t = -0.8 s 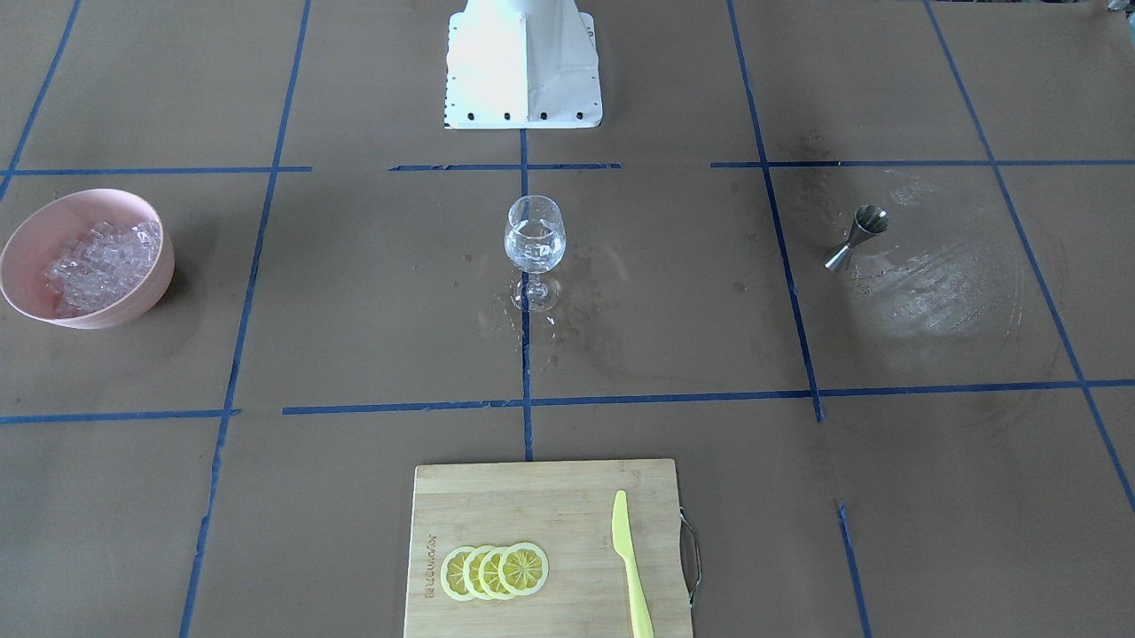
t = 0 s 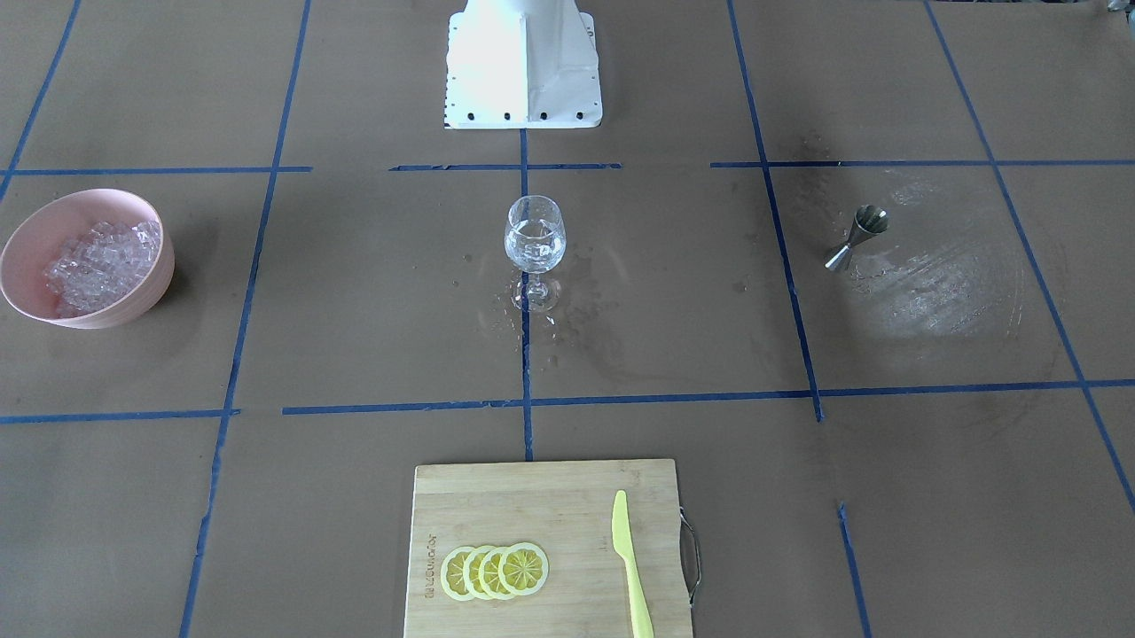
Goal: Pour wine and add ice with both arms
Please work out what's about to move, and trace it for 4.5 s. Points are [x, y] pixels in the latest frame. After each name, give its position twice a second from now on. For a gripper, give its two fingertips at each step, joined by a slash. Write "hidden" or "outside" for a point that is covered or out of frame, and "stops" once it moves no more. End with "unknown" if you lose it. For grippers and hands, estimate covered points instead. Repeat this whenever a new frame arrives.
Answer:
robot's right gripper: outside outside [9, 242]/outside [12, 243]/outside [15, 253]/outside [16, 257]/outside stops

